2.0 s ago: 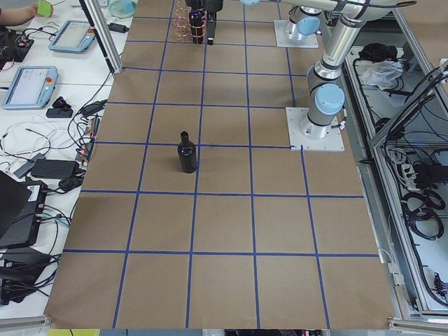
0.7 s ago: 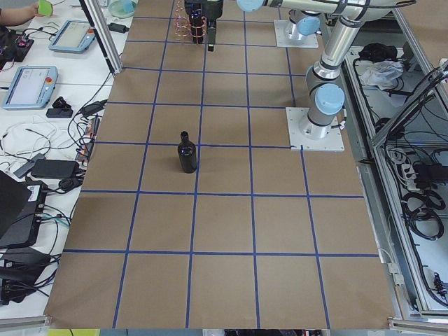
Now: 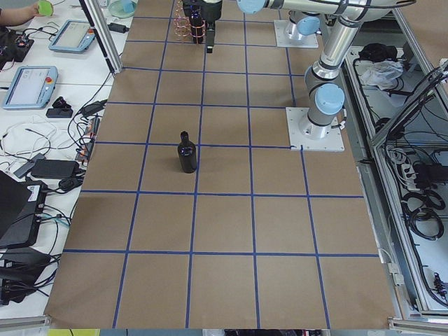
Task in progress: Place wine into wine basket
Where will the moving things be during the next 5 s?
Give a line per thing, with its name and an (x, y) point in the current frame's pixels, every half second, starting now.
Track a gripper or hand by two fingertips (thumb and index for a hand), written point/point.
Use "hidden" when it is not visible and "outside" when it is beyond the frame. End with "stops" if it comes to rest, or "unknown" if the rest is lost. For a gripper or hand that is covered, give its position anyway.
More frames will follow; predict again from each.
robot's left gripper: (209, 53)/(209, 39) (209, 54)/(209, 40) (207, 57)/(207, 42) (201, 88)/(200, 71) (190, 118)/(191, 100) (182, 137)/(184, 118) (180, 145)/(183, 127) (182, 147)/(185, 132) (184, 149)/(186, 135) (183, 148)/(186, 137) (184, 145)/(185, 138)

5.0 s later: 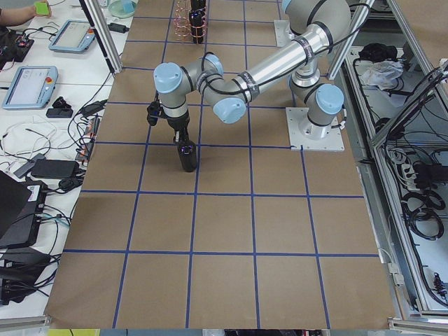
dark wine bottle: (187, 153) (192, 124) (197, 96) (204, 73) (218, 71) (224, 72) (227, 73) (228, 74) (231, 73) (233, 73) (234, 73)
human hand: (40, 15)/(39, 3) (40, 15)/(39, 3) (40, 15)/(40, 3) (40, 15)/(41, 3) (40, 15)/(45, 3) (39, 15)/(44, 3) (39, 14)/(45, 4) (40, 14)/(48, 5) stops
robot's left gripper: (184, 144)/(185, 137) (182, 113)/(182, 107) (187, 75)/(187, 70) (204, 61)/(203, 55) (217, 62)/(217, 57) (223, 60)/(223, 56) (226, 63)/(226, 59) (227, 62)/(227, 58) (228, 62)/(229, 57) (228, 62)/(229, 54) (216, 52)/(217, 38)

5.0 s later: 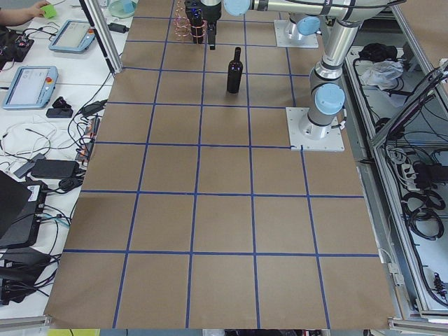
dark wine bottle: (234, 73) (234, 73) (234, 73) (234, 73) (234, 73) (234, 73) (234, 73) (234, 73) (233, 72) (232, 71) (226, 51)
robot's left gripper: (214, 51)/(215, 37) (203, 55)/(204, 41) (205, 61)/(204, 47) (207, 63)/(206, 48) stops
robot's right gripper: outside outside outside (212, 14)/(213, 3) (225, 42)/(227, 30) (228, 55)/(230, 42) (231, 60)/(233, 48) (233, 62)/(234, 51) (234, 62)/(235, 56) (234, 61)/(235, 57) (226, 42)/(226, 38)

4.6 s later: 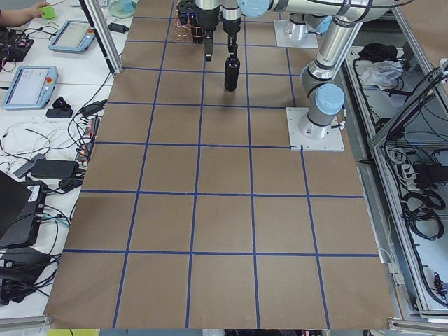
dark wine bottle: (232, 71) (224, 44) (219, 26) hidden hidden hidden (198, 14) stops
robot's left gripper: (209, 61)/(208, 46) (209, 61)/(209, 46) (209, 61)/(209, 46) (210, 60)/(209, 46) (211, 55)/(210, 40) (213, 51)/(211, 37) (213, 50)/(212, 36) stops
robot's right gripper: (233, 59)/(234, 55) (223, 33)/(224, 29) outside outside outside outside outside outside outside outside outside

